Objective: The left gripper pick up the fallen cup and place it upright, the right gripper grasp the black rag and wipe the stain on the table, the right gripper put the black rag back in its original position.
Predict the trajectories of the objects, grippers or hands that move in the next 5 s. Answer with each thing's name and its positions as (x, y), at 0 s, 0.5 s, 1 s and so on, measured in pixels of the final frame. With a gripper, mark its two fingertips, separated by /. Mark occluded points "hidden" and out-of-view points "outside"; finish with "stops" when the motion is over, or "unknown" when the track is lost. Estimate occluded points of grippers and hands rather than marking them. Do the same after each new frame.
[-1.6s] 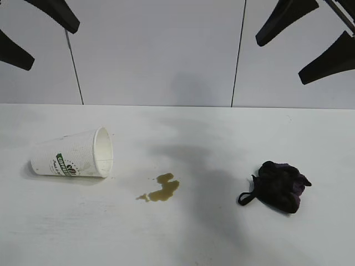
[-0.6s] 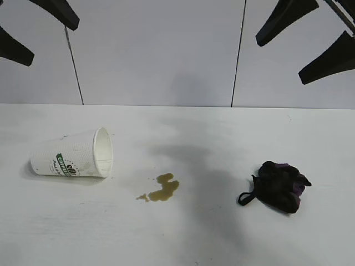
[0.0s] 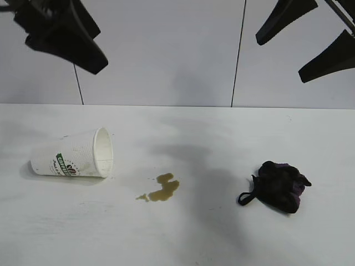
white paper coffee cup: (75, 155) (75, 155) (75, 155) (76, 154) (77, 152) (81, 151) (90, 135) (98, 88) (70, 54) (64, 103) (65, 134)
left gripper: (98, 34)/(102, 68) (92, 74)/(87, 112) (86, 115)/(73, 156) (97, 126)/(83, 165) (103, 134)/(92, 169) (106, 136)/(97, 167) (111, 116)/(107, 141) (109, 57)/(116, 73) (68, 19)/(73, 29) (61, 73)/(66, 87) (65, 107)/(71, 128)

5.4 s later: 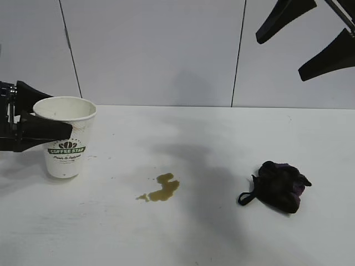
white paper coffee cup: (65, 135) (55, 144) stops
left gripper: (64, 107)/(71, 132) (54, 118)/(67, 145) (50, 119)/(65, 148) (33, 123)/(51, 155) (0, 123)/(11, 150) outside outside outside outside outside outside
right gripper: (258, 39)/(301, 76) (258, 39)/(301, 76) (258, 39)/(301, 76) (258, 39)/(301, 76) (258, 39)/(301, 75) (258, 37)/(301, 73) (258, 37)/(301, 73) (258, 38)/(301, 73) (261, 43)/(305, 77) (269, 56)/(315, 86) (281, 70)/(327, 94)

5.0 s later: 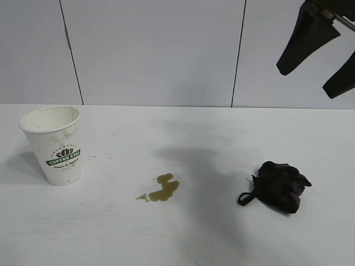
black rag: (278, 187) (278, 187) (278, 187) (279, 187) (275, 185) (248, 170) (207, 158) (161, 181) (148, 197) (186, 178) (160, 198)
right gripper: (282, 71)/(328, 94) (281, 77)/(326, 97) (268, 116)/(313, 121) (260, 173)/(303, 171) (262, 179)/(300, 175) (243, 161)/(264, 160) (209, 147)/(216, 149) (161, 177)/(168, 179) (145, 198)/(153, 201) (183, 178)/(191, 180) (153, 192)/(161, 195)

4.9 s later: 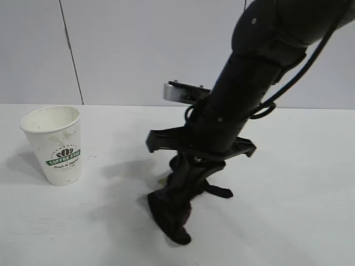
black rag: (179, 202) (157, 187) (187, 176) (217, 169) (203, 183) (208, 186) stops
right gripper: (172, 198)/(181, 200) (150, 182)/(158, 184) (183, 173)/(191, 175) (218, 162)/(226, 163) (202, 170)/(210, 170) (193, 169)/(234, 157) (217, 147)/(258, 133) outside outside outside outside

